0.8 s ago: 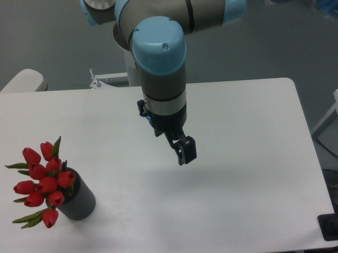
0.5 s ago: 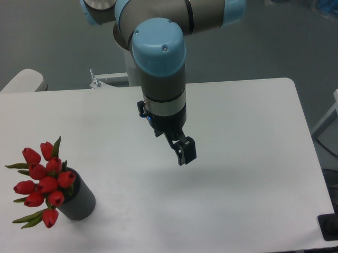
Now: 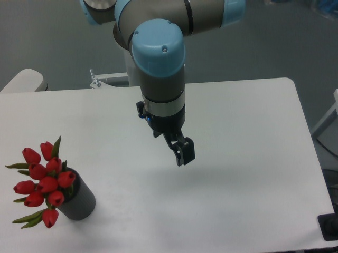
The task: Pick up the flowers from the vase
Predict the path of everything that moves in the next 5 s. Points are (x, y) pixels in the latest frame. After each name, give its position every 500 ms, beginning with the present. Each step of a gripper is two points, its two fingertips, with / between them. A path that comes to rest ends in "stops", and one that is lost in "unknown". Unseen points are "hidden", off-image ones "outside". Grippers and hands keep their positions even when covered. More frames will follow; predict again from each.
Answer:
gripper: (180, 162)/(158, 136) (174, 164)/(152, 138) (146, 167)/(123, 141) (133, 181)/(110, 154) (120, 186)/(98, 158) (113, 188)/(92, 160) (91, 197)/(74, 167) (84, 196)/(67, 166) (73, 194)/(58, 164) (68, 197)/(53, 166) (65, 197)/(51, 166)

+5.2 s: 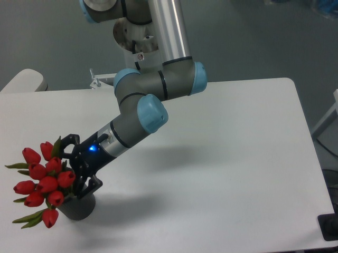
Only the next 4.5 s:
bouquet of red tulips: (44, 184) (40, 180) (37, 180) (33, 175) (28, 170) (24, 165) (33, 162) (61, 164) (98, 172) (131, 173)
gripper: (64, 197)/(50, 166) (58, 194)/(48, 172) (55, 192)/(48, 178) (54, 192)/(48, 179) (43, 183)/(35, 170) (35, 178)/(24, 164) (41, 176)/(28, 162) (72, 178)/(57, 164) (111, 188)/(97, 175) (137, 189)/(123, 177)

